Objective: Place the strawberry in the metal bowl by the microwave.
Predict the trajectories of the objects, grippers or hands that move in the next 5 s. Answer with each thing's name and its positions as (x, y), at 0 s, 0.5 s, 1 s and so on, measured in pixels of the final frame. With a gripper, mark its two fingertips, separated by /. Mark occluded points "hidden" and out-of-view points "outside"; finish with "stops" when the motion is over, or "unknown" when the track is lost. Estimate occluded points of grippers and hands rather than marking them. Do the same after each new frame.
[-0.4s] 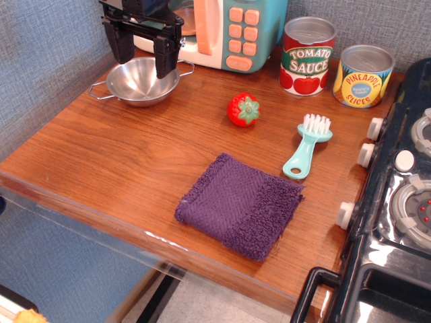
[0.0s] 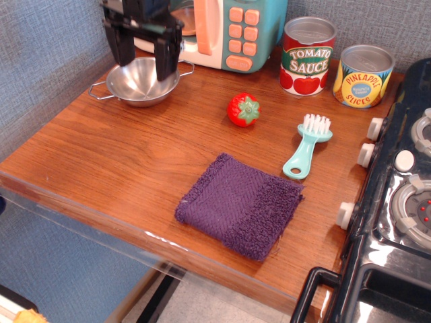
red toy strawberry: (243, 110) (243, 109) (243, 109) (244, 108) (245, 107) (232, 96) (184, 66) (144, 53) (140, 85) stops
black robot gripper: (124, 65)/(163, 80) (156, 76)/(195, 91) (189, 87)/(227, 102) (218, 100)/(255, 114) (221, 114)/(253, 127) (209, 105)/(241, 115) (162, 77)/(194, 85) (121, 62)/(155, 68) (113, 74)/(149, 83) (118, 55)/(156, 65) (118, 54)/(156, 65)

